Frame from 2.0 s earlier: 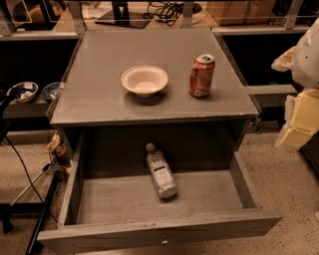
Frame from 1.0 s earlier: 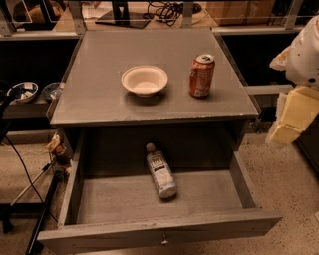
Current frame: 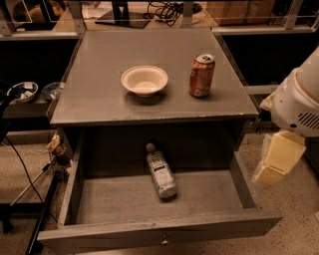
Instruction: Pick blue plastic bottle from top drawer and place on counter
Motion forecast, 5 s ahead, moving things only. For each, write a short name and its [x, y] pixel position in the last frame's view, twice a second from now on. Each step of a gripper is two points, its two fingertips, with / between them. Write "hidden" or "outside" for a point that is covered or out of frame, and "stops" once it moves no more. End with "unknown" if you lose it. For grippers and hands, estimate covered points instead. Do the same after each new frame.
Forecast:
robot gripper with yellow fingers: [260, 184]/[262, 106] [240, 185]/[248, 111] [219, 187]/[235, 117] [204, 188]/[224, 123] [200, 189]/[218, 127] [195, 190]/[213, 131] [193, 190]/[211, 133] [191, 193]/[209, 138] [186, 194]/[205, 141] [181, 192]/[200, 141] [174, 185]/[196, 137]

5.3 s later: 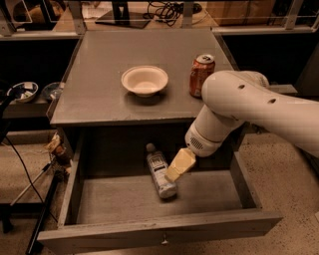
robot gripper with yellow fingers: [169, 180]/[192, 134] [164, 177]/[189, 132] [159, 173]/[185, 129] [153, 176]/[179, 135] [148, 180]/[172, 140] [148, 184]/[173, 146] [147, 188]/[172, 153] [142, 187]/[167, 152] [140, 188]/[165, 154] [141, 188]/[164, 158] [146, 187]/[164, 163]

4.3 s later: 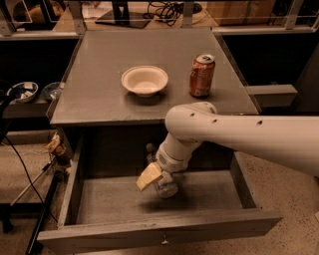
clear plastic water bottle: [161, 172] [159, 172] [157, 173] [154, 175] [153, 176] [157, 177] [168, 182] [174, 181] [172, 167] [176, 156] [186, 150]
robot gripper with yellow fingers: [140, 189]/[164, 156] [144, 187]/[164, 161] [149, 186]/[164, 167] [151, 186]/[163, 172] [151, 187]/[163, 174] [154, 189]/[166, 175] [165, 195]/[178, 179] [172, 193]/[185, 177] [170, 175]/[182, 160] [174, 160]/[185, 148] [185, 155]/[196, 141]

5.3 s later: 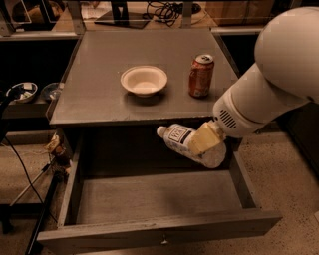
clear plastic water bottle: [193, 146] [193, 144] [193, 142] [189, 136] [185, 132] [181, 128] [169, 116] [160, 110] [152, 106] [144, 103] [135, 99]
robot gripper with yellow fingers: [192, 151]/[202, 136] [192, 149]/[203, 135] [192, 147]/[203, 133] [189, 141]/[199, 127] [186, 137]/[195, 122] [182, 133]/[191, 119] [170, 120]/[179, 106] [162, 113]/[170, 100] [154, 108]/[162, 95] [146, 104]/[154, 91] [136, 99]/[144, 87]

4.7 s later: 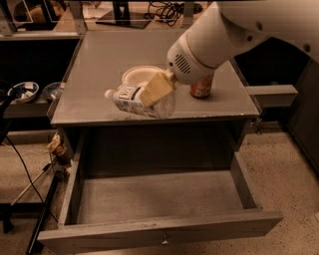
clear plastic water bottle: [142, 102] [132, 97] [122, 93] [114, 90] [107, 88] [99, 86] [93, 85] [87, 84] [88, 85] [90, 86] [91, 88]
robot gripper with yellow fingers: [144, 103]/[152, 90] [132, 98]/[140, 86] [120, 93]/[129, 82] [111, 91]/[121, 80] [103, 88]/[113, 78] [94, 85]/[105, 76] [88, 83]/[98, 74] [82, 81]/[93, 73] [84, 82]/[94, 74] [85, 84]/[96, 75] [86, 86]/[97, 77]

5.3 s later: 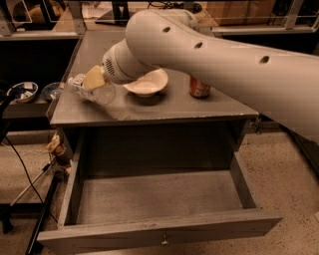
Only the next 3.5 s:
clear plastic water bottle: [92, 90] [94, 91] [96, 93] [97, 94] [96, 96] [95, 98] [95, 98] [97, 97]
robot gripper with yellow fingers: [86, 88]/[97, 79] [87, 90]/[98, 81] [88, 92]/[99, 82] [89, 95]/[100, 84] [89, 98]/[101, 87] [90, 101]/[101, 90] [90, 102]/[101, 91] [91, 102]/[105, 89]

